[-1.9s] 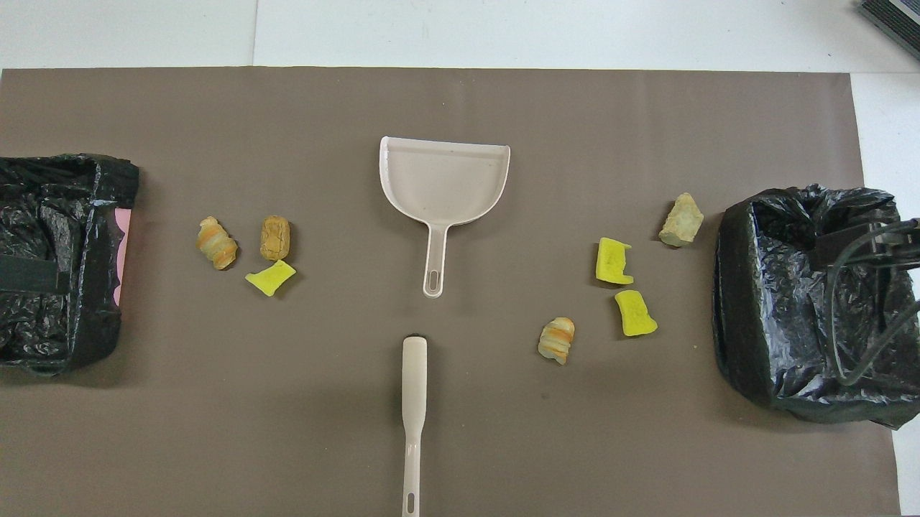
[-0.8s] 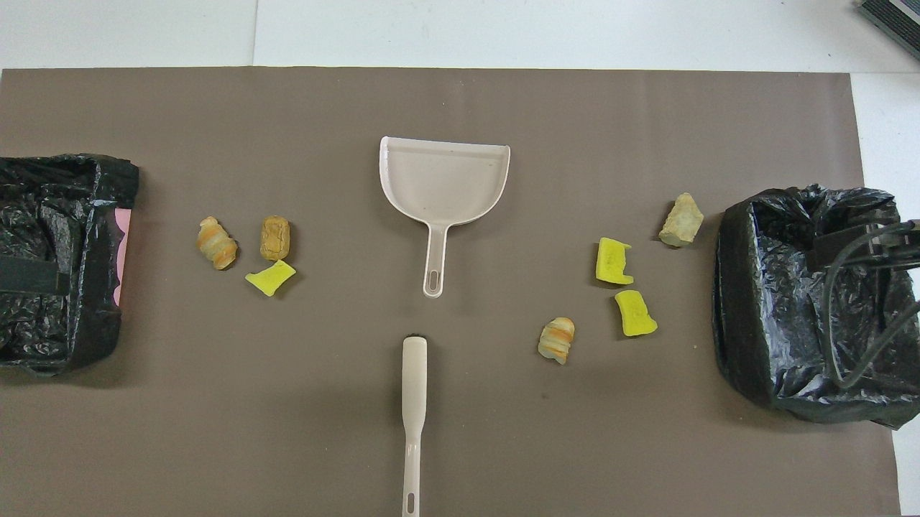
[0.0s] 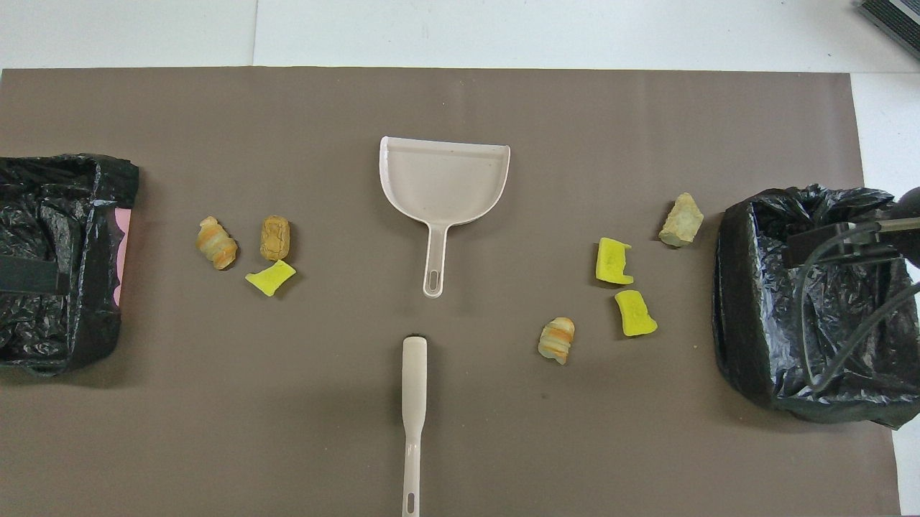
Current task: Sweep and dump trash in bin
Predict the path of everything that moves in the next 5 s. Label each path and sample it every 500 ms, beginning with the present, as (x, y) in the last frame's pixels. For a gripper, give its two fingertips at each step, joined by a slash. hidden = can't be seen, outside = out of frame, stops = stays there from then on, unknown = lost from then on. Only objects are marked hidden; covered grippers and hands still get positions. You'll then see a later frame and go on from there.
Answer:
beige dustpan: (443, 198) (443, 198) (443, 198) (443, 198) (443, 198) (443, 198) (443, 201) (455, 189) (503, 149) (531, 150) (545, 163)
robot's left gripper: (56, 283)/outside (56, 283)/outside (56, 283)/outside (56, 283)/outside (56, 283)/outside (56, 283)/outside (56, 283)/outside (66, 284)/outside (193, 323)/(108, 322) (356, 411)/(283, 409) (403, 442)/(339, 438)
robot's right gripper: (866, 252)/(785, 257) (768, 237)/(693, 244) (659, 223)/(591, 228) (560, 221)/(499, 221) (490, 236)/(434, 232) (466, 251)/(414, 250) (454, 250)/(429, 251) (467, 241)/(449, 243) (529, 214)/(510, 219) (594, 186)/(578, 198) (616, 187)/(605, 203)

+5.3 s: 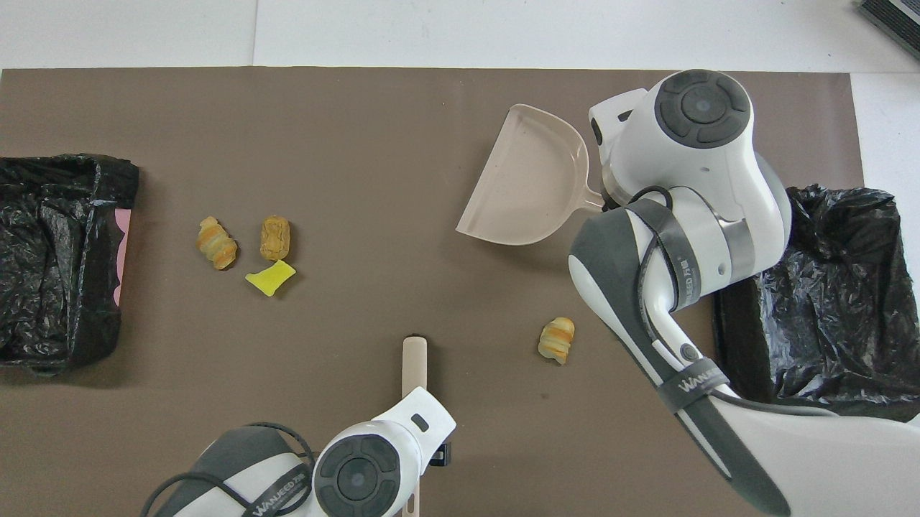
beige dustpan: (542, 182) (543, 200) (537, 203) (513, 236) (485, 274) (478, 282) (473, 278) (464, 276) stops
beige hand brush: (414, 424) (414, 424) (414, 424) (384, 415) (347, 405) (238, 353) (161, 271) (161, 238) (204, 270) (275, 292) (342, 315)
striped croissant piece: (217, 243) (217, 243) (217, 243) (217, 243) (217, 243) (217, 243) (217, 243) (218, 243) (238, 253) (308, 277) (376, 298)
brown nugget: (275, 237) (275, 237) (275, 237) (275, 237) (275, 237) (275, 237) (275, 237) (275, 237) (279, 238) (321, 246) (383, 261)
yellow-green sponge wedge: (270, 277) (270, 277) (270, 277) (270, 277) (270, 277) (270, 277) (270, 277) (270, 277) (277, 278) (338, 284) (404, 300)
robot's left gripper: (427, 446)/(369, 446) (433, 455)/(378, 454) (425, 461)/(393, 461) (412, 467)/(397, 467) (359, 441)/(343, 441) (241, 394)/(224, 393) (158, 307)/(140, 306) (161, 275)/(145, 274) (200, 304)/(185, 302) (271, 325)/(257, 322) (342, 347)/(328, 344)
robot's right gripper: (613, 198)/(605, 216) (618, 209)/(613, 227) (610, 212)/(605, 230) (610, 212)/(605, 230) (555, 259)/(555, 277) (545, 269)/(544, 287) (540, 265)/(540, 283) stops

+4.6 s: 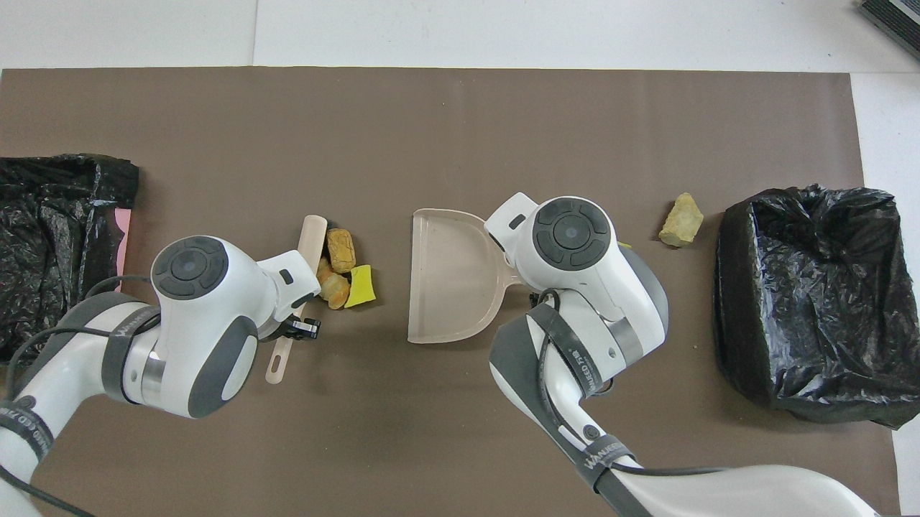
beige dustpan: (464, 276) (464, 276) (464, 276) (469, 272) (481, 263) (512, 244) (567, 224) (680, 210) (780, 227) (846, 252) (891, 278)
beige hand brush: (296, 297) (360, 321) (397, 319) (341, 331) (329, 376) (377, 397) (413, 413) stops
striped croissant piece: (331, 284) (393, 303) (437, 312) (440, 308) (450, 299) (479, 282) (532, 266) (639, 255) (743, 272) (821, 297) (866, 320)
brown nugget: (341, 250) (399, 266) (444, 264) (446, 262) (454, 253) (484, 233) (538, 213) (646, 199) (747, 217) (818, 244) (861, 267)
yellow-green sponge wedge: (361, 286) (421, 306) (474, 307) (478, 304) (487, 295) (520, 277) (576, 260) (686, 249) (792, 263) (870, 284) (907, 306)
robot's left gripper: (293, 330)/(279, 327) (359, 354)/(345, 351) (398, 353)/(384, 350) (343, 368)/(326, 366) (338, 416)/(321, 417) (404, 452)/(388, 454) (427, 445)/(412, 447) (429, 446)/(414, 448) (444, 429)/(398, 434) (394, 342)/(338, 353) (284, 312)/(225, 316)
robot's right gripper: (535, 265)/(535, 283) (535, 265)/(535, 283) (536, 265)/(536, 283) (540, 262)/(540, 280) (543, 251)/(543, 269) (558, 228)/(559, 247) (644, 210)/(645, 230) (765, 195)/(766, 215) (877, 203)/(880, 224) outside outside

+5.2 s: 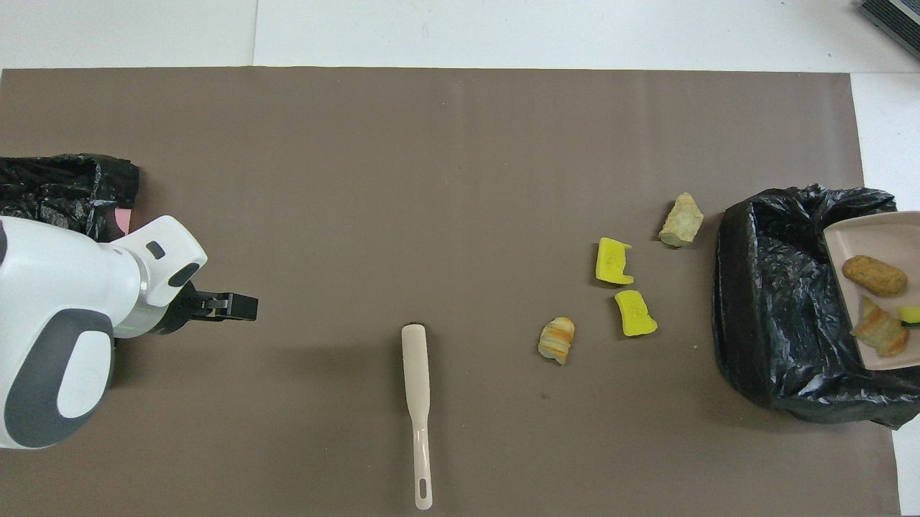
beige dustpan: (906, 287) (906, 287) (906, 279) (866, 268) (762, 248) (645, 231) (555, 211) (498, 197) (460, 205) (433, 208) (433, 208)
striped croissant piece: (878, 327) (861, 325) (818, 328) (798, 329) (798, 329) hidden (798, 329) stops
brown nugget: (874, 274) (840, 275) (805, 280) hidden (789, 283) hidden hidden (789, 283) stops
yellow-green sponge wedge: (916, 314) (909, 312) (870, 316) (852, 317) hidden (852, 317) stops
robot's left gripper: (248, 310)/(188, 310) (172, 289)/(103, 287) (112, 263)/(29, 261) (102, 246)/(18, 245) (92, 240)/(7, 239) (79, 243)/outside (70, 247)/outside (58, 252)/outside (51, 252)/outside (50, 243)/outside (68, 229)/outside
robot's right gripper: outside outside outside outside (874, 222)/(876, 245) (721, 248)/(715, 267) (616, 243)/(604, 257) (546, 250)/(530, 259) (477, 260)/(459, 263) (453, 253)/(422, 255) (490, 264)/(433, 266)

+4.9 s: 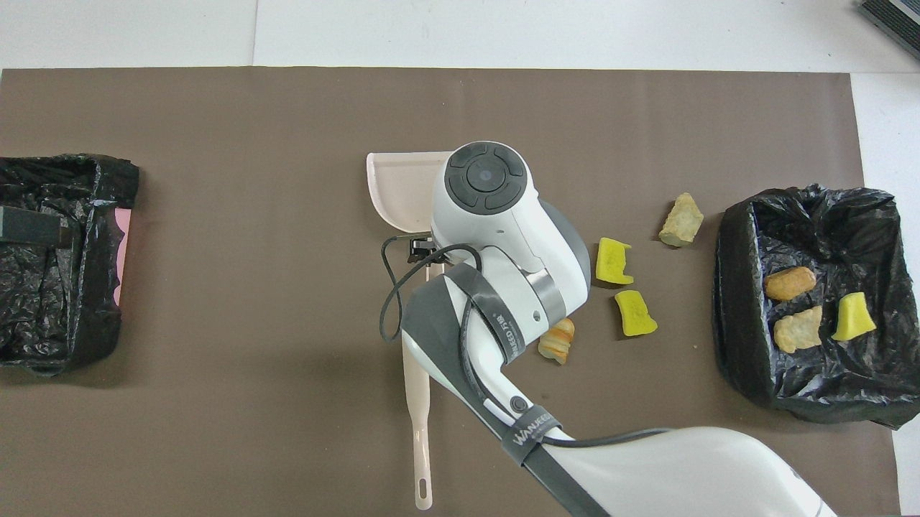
beige dustpan: (433, 208) (433, 208) (433, 208) (433, 208) (433, 208) (433, 208) (433, 208) (426, 210) (421, 187) (392, 193) (366, 240)
beige hand brush: (417, 414) (417, 414) (417, 414) (417, 414) (417, 414) (417, 414) (435, 412) (489, 388) (578, 327) (668, 270) (704, 253)
robot's left gripper: (60, 235)/outside (183, 165)/(108, 171) (308, 143)/(245, 156) (419, 193)/(363, 202) (444, 232)/(390, 239) (442, 252)/(393, 258) (451, 258)/(403, 264) (440, 273)/(422, 275) (405, 259)/(387, 257) (342, 259)/(328, 248) (271, 278)/(265, 260)
robot's right gripper: (488, 258)/(432, 260) (493, 342)/(432, 348) (461, 395)/(402, 400) (451, 424)/(401, 428) (443, 430)/(408, 434) (431, 439)/(416, 441) (442, 437)/(428, 438) (494, 412)/(479, 410) (573, 352)/(557, 349) (690, 283)/(675, 284) (738, 270)/(722, 272)

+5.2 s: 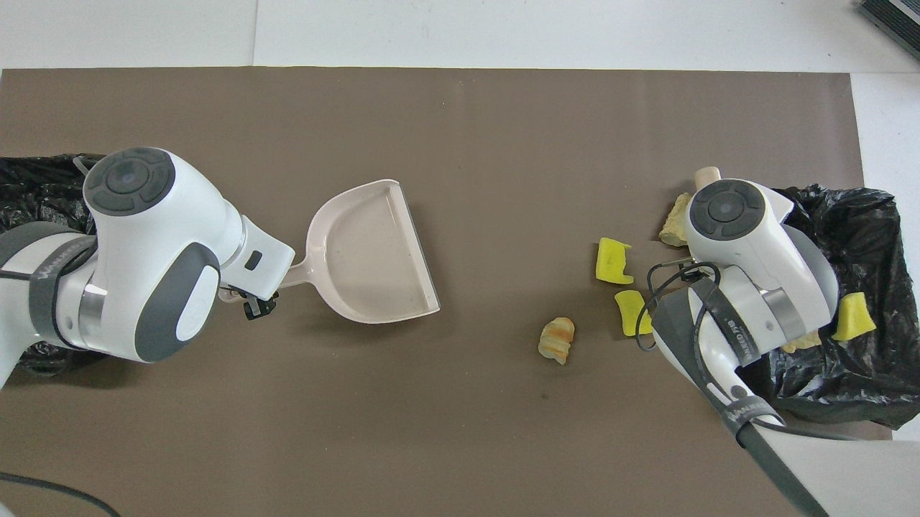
beige dustpan: (358, 260) (357, 289) (381, 295) (396, 304) (397, 301) (395, 295) (394, 290) (394, 287) (394, 287) (394, 291) (395, 299)
beige hand brush: (710, 251) (659, 275) (672, 302) (659, 327) (599, 315) (526, 309) (485, 340) (520, 350) hidden hidden (519, 404)
L-shaped yellow sponge piece: (614, 261) (602, 269) (595, 280) (594, 281) (546, 269) (470, 262) (392, 279) (392, 281) (392, 281) (394, 285) (397, 290)
yellow sponge piece: (634, 313) (634, 313) (634, 313) (631, 312) (579, 299) (503, 296) (458, 322) (499, 338) (522, 356) (519, 353) (510, 348)
pale bread chunk: (681, 220) (629, 237) (615, 243) (612, 244) (566, 234) (486, 223) (466, 230) stops
robot's left gripper: (269, 294)/(264, 276) (269, 323)/(264, 306) (300, 326)/(295, 309) (316, 340)/(310, 323) stops
robot's right gripper: (735, 271)/(719, 274) (673, 294)/(659, 296) (693, 317)/(678, 320) (671, 353)/(656, 354) (609, 335)/(594, 335) (537, 331)/(524, 334) (496, 362)/(483, 368) (541, 382)/(525, 386) (572, 421)/(556, 419) (568, 438)/(554, 431) (506, 425)/(494, 417)

